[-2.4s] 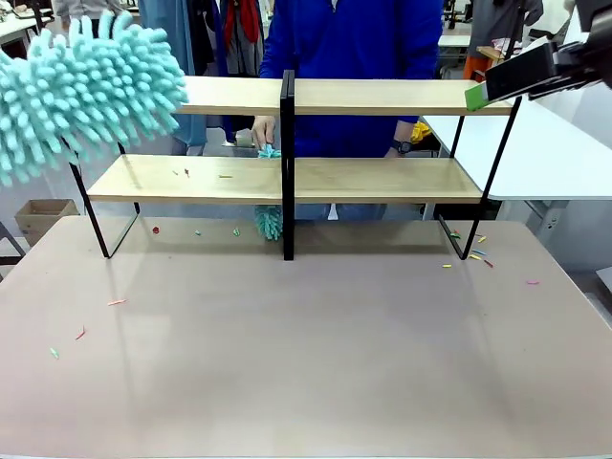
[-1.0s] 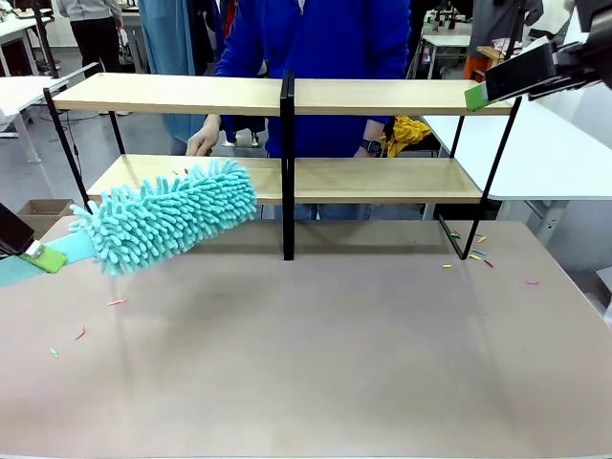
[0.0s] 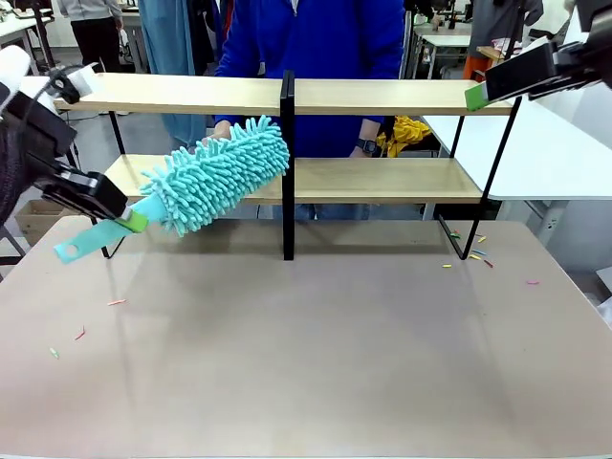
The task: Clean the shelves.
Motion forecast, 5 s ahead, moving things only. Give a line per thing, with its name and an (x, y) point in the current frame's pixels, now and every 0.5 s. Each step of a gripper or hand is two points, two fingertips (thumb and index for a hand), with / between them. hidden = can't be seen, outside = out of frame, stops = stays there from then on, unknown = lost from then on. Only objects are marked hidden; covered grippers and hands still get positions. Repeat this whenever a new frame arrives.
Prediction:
teal microfiber duster with handle: (193, 186) (189, 188) (194, 189) (180, 189) (128, 188) (91, 186) (115, 177) (134, 170) hidden hidden hidden
teal fluffy duster: hidden (232, 186) hidden hidden hidden (247, 216) (260, 207) (272, 199) (280, 201) (288, 202) (295, 204)
hand on the left: (228, 144)/(212, 148) (244, 147)/(232, 153) (253, 151)/(243, 158) (253, 163)/(244, 171) (249, 188)/(240, 196) (247, 203)/(239, 212) (256, 181)/(249, 189) (265, 164)/(258, 170) (269, 164)/(262, 171) (272, 164)/(266, 171) (276, 164)/(269, 171)
hand on the right: (347, 169)/(348, 180) (348, 169)/(349, 180) (348, 169)/(349, 180) (349, 177)/(351, 187) (352, 195)/(357, 205) (355, 206)/(362, 216) (359, 189)/(364, 199) (364, 175)/(367, 185) (370, 173)/(373, 184) (377, 172)/(379, 183) (383, 171)/(385, 182)
robot's left gripper: (141, 226)/(137, 225) (144, 228)/(139, 227) (156, 224)/(151, 224) (167, 228)/(162, 228) (151, 233)/(146, 233) (62, 228)/(54, 229) (78, 208)/(70, 209) (118, 207)/(112, 209) (42, 254)/(41, 255) outside outside

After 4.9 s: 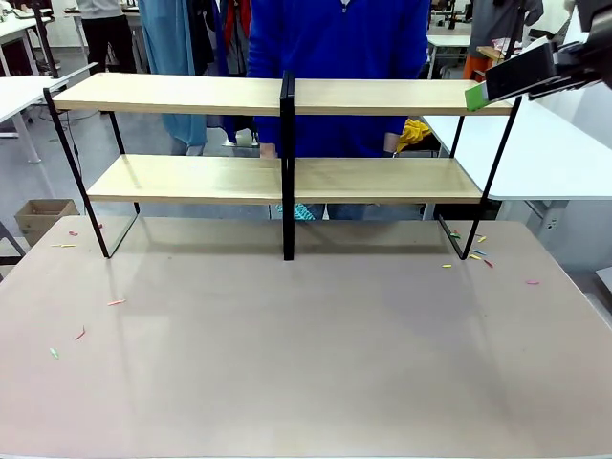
teal microfiber duster with handle: hidden hidden hidden hidden hidden hidden (94, 339) (126, 361) (145, 378) (154, 391) (159, 393)
robot's left gripper: outside outside outside outside outside outside outside outside/(4, 383) (12, 378)/(24, 375) (34, 293)/(38, 285) outside/(18, 271)
robot's right gripper: (526, 93)/(469, 97) (526, 93)/(469, 97) (526, 93)/(469, 97) (516, 94)/(461, 98) (495, 181)/(461, 144) (589, 253)/(548, 210) (531, 283)/(485, 249) (520, 298)/(477, 261) (521, 295)/(477, 259) (521, 295)/(477, 259) (510, 262)/(480, 203)

